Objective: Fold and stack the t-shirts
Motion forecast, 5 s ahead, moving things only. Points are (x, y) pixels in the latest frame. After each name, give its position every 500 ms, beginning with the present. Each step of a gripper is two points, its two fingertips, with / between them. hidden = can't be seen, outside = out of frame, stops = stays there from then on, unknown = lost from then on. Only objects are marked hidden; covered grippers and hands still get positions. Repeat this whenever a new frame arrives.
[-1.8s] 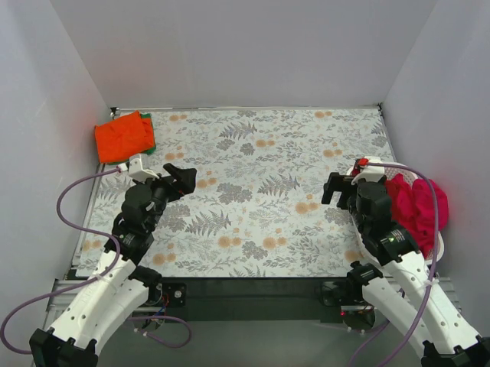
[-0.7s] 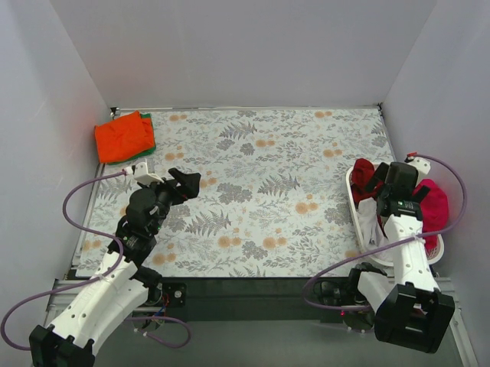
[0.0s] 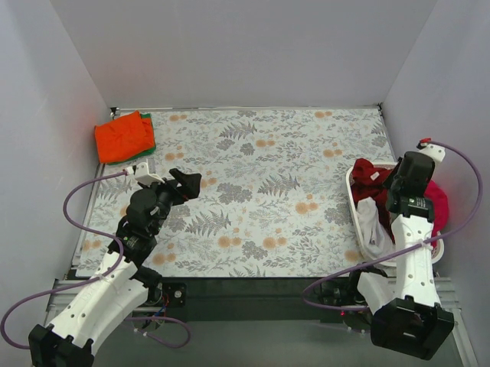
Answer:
dark red t-shirt: (376, 188) (341, 155) (306, 123) (252, 175) (249, 195) (250, 195) (251, 195) (252, 196) (252, 187) (251, 177) (240, 170)
robot's left gripper: (177, 179)/(200, 173) (173, 177)/(198, 169) (165, 155)/(194, 144) (157, 150)/(186, 139) (173, 161)/(202, 153) (190, 181)/(214, 174) (206, 200)/(228, 197) (208, 212)/(224, 210) (211, 207)/(215, 207) (191, 153)/(195, 152) (190, 138)/(194, 137)
robot's right gripper: (396, 177)/(399, 178) (406, 94)/(409, 94) (320, 52)/(322, 51) (271, 117)/(279, 114) (274, 168)/(298, 162) (246, 185)/(263, 178) (247, 184)/(264, 179) (250, 187)/(267, 182) (261, 185)/(266, 184) (278, 164)/(280, 163) (304, 143)/(307, 142)

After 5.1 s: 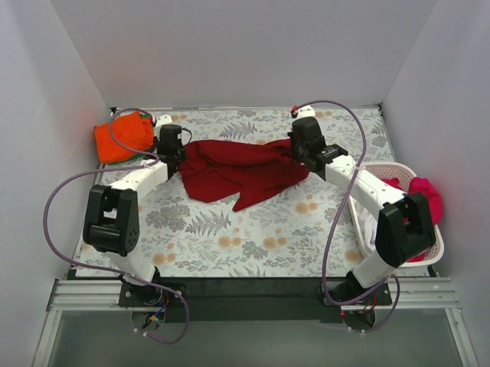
robot's left gripper: (169, 154)/(179, 151) (184, 170)/(193, 167) (193, 186)/(205, 182) (195, 186)/(203, 184) (199, 187)/(202, 186) (202, 171)/(205, 170) (190, 176)/(196, 174) (184, 199)/(192, 196) (183, 199)/(198, 194) (189, 197)/(194, 195) (189, 196)/(192, 195)
robot's right gripper: (297, 149)/(300, 149) (276, 170)/(290, 167) (244, 205)/(256, 199) (236, 207)/(248, 200) (251, 199)/(253, 198) (296, 174)/(298, 174) (301, 168)/(303, 168) (296, 172)/(298, 172) stops

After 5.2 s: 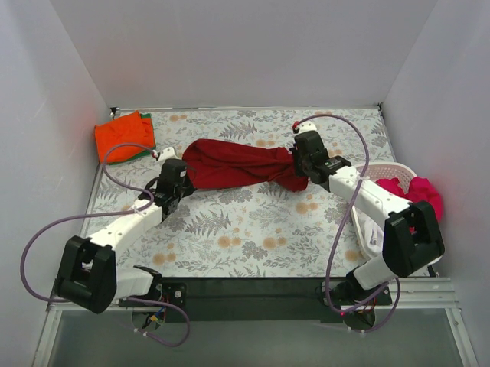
dark red t-shirt: (243, 164) (251, 163) (259, 162) (256, 174) (256, 174) (256, 174) (256, 174) (256, 174) (256, 175) (258, 180) (260, 189)
robot's left gripper: (187, 184)/(190, 183) (181, 166)/(184, 165) (163, 152)/(166, 151) (166, 160)/(169, 159) (169, 161)/(172, 159) (171, 161)/(174, 159) (173, 162)/(176, 160) (175, 162)/(178, 161) (164, 148)/(167, 146) (155, 140)/(158, 138) (165, 150)/(168, 148)
robot's right gripper: (299, 166)/(301, 166) (314, 155)/(316, 154) (321, 106)/(324, 106) (294, 137)/(318, 133) (298, 178)/(320, 176) (301, 186)/(319, 185) (302, 189)/(317, 188) (309, 188)/(312, 188) (316, 171)/(318, 171) (322, 173)/(324, 173) (306, 183)/(326, 182)

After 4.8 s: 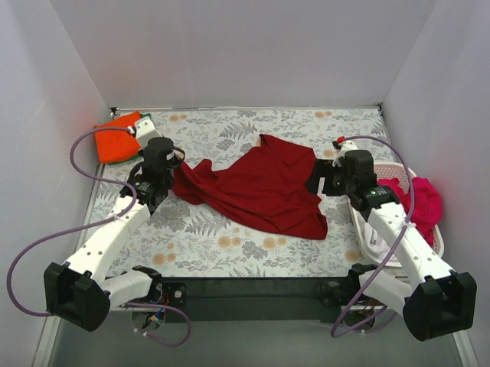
dark red t-shirt: (260, 189) (260, 189) (260, 189) (260, 189) (260, 188) (254, 176) (247, 161) (254, 192) (261, 166) (264, 113) (264, 150)
robot's left gripper: (165, 151)/(168, 149) (167, 150)/(170, 149) (167, 150)/(170, 149) (167, 151)/(171, 149) (166, 150)/(169, 149) (155, 130)/(158, 129) (102, 106)/(105, 104) (93, 110)/(96, 108) (167, 86)/(171, 85) (136, 43)/(141, 42) (100, 89)/(105, 89)
robot's right gripper: (305, 183)/(326, 183) (306, 192)/(324, 192) (310, 194)/(321, 194) (311, 196)/(318, 196) (309, 195)/(311, 195) (313, 146)/(315, 145) (370, 101)/(373, 99) (419, 92)/(423, 89) (337, 67)/(340, 66) (373, 26)/(376, 25) (424, 76)/(428, 74)

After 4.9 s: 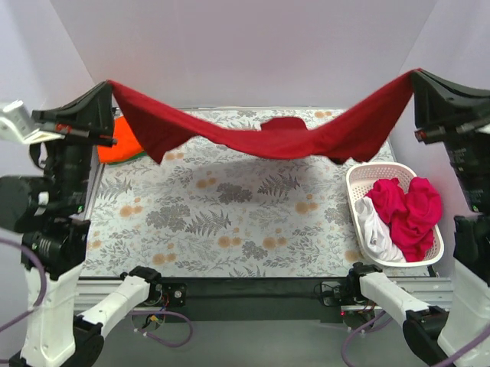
dark red t-shirt: (262, 136) (273, 208) (249, 209) (250, 143) (253, 150) (234, 159) (214, 169) (208, 178) (209, 188) stops
robot's left gripper: (106, 79)/(111, 80) (110, 100)/(114, 100) (159, 129)/(162, 128) (160, 108)/(162, 107) (164, 117)/(166, 115) (164, 127)/(167, 125) (149, 76)/(152, 75) (166, 121)/(169, 121) (151, 130)/(154, 129) (152, 135)/(155, 133) (152, 135)/(155, 133)
robot's right gripper: (413, 67)/(417, 65) (430, 73)/(435, 71) (314, 87)/(316, 86) (312, 75)/(314, 75) (312, 86)/(314, 85) (321, 112)/(324, 111) (379, 68)/(382, 67) (309, 159)/(310, 158) (235, 208)/(237, 206) (195, 229)/(202, 221) (188, 244)/(197, 230)

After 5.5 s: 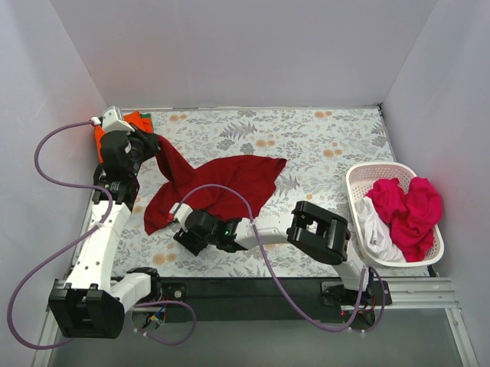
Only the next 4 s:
dark red t-shirt: (210, 190) (210, 189) (210, 188) (212, 186) (218, 180) (224, 174) (239, 174) (262, 176) (284, 179)
robot's left gripper: (153, 135)/(156, 134) (154, 136)/(157, 135) (154, 136)/(157, 135) (154, 136)/(157, 135) (155, 136)/(157, 135) (161, 124)/(164, 123) (159, 91)/(162, 92) (141, 99)/(144, 103) (135, 99)/(138, 103)
robot's right gripper: (186, 245)/(195, 230) (186, 243)/(193, 231) (188, 237)/(190, 234) (216, 227)/(217, 225) (253, 190)/(255, 189) (288, 144)/(291, 143) (357, 89)/(361, 87) (480, 56)/(485, 53) (480, 57)/(485, 55)

